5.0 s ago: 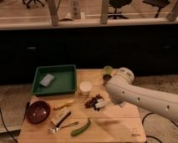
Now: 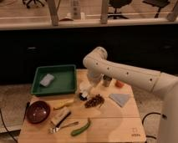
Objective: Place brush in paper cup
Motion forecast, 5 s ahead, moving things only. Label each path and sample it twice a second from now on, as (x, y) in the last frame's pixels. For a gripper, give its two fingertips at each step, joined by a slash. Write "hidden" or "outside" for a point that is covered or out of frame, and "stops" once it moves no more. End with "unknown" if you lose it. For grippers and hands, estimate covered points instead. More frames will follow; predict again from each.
white brush with black bristles: (86, 92) (85, 92) (85, 91) (85, 91) (85, 90) (84, 90) (84, 89) (84, 89) (83, 89) stops
robot gripper: (89, 86)/(92, 88) (88, 86)/(91, 87) (88, 85)/(91, 87) (88, 85)/(91, 87) (87, 84)/(90, 86) (87, 84)/(90, 86) (86, 83)/(89, 85) (86, 83)/(89, 85) (86, 83)/(89, 85) stops

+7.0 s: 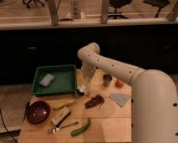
robot gripper: (85, 82)/(88, 84) (84, 83)/(87, 85) (84, 83)/(87, 85) (84, 83)/(88, 85) (85, 82)/(88, 84) (84, 82)/(87, 84) (84, 82)/(88, 84) (82, 80)/(94, 85) (81, 79)/(96, 86) stops

